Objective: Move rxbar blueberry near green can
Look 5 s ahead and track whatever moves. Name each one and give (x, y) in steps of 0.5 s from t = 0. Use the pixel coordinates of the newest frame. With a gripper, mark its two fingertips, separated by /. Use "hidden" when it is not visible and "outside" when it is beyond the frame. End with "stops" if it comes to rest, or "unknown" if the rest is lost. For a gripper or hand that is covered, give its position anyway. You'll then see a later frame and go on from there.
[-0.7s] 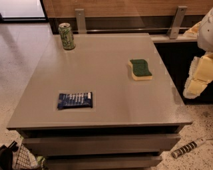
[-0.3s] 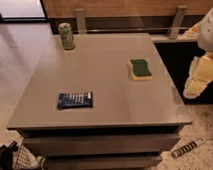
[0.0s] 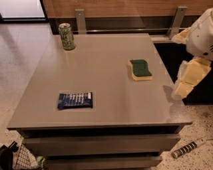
white robot gripper with yellow fingers: (174, 97)/(172, 39) (151, 100)/(147, 48) (136, 106)/(134, 55) (127, 111)/(128, 59) (122, 111)/(123, 60) (111, 112)/(113, 62) (99, 118)/(101, 69) (89, 124)/(92, 76) (81, 126)/(85, 80) (76, 124)/(80, 82) (73, 120)/(77, 85)

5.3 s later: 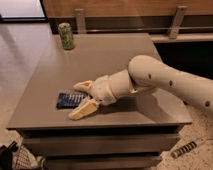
blue RXBAR snack bar: (74, 101) (74, 101) (74, 101) (82, 91) (93, 74) (102, 56) (105, 41) (97, 23) (85, 29) (84, 38) (85, 44)
white robot gripper with yellow fingers: (71, 117)/(75, 87) (70, 109)/(72, 91) (70, 106)/(72, 92) (79, 96)/(80, 83) (90, 78)/(91, 67) (99, 59)/(100, 49) (102, 44)/(103, 35) (93, 25)/(96, 17) (80, 30)/(84, 23) (78, 39)/(83, 33) (79, 45)/(83, 40)

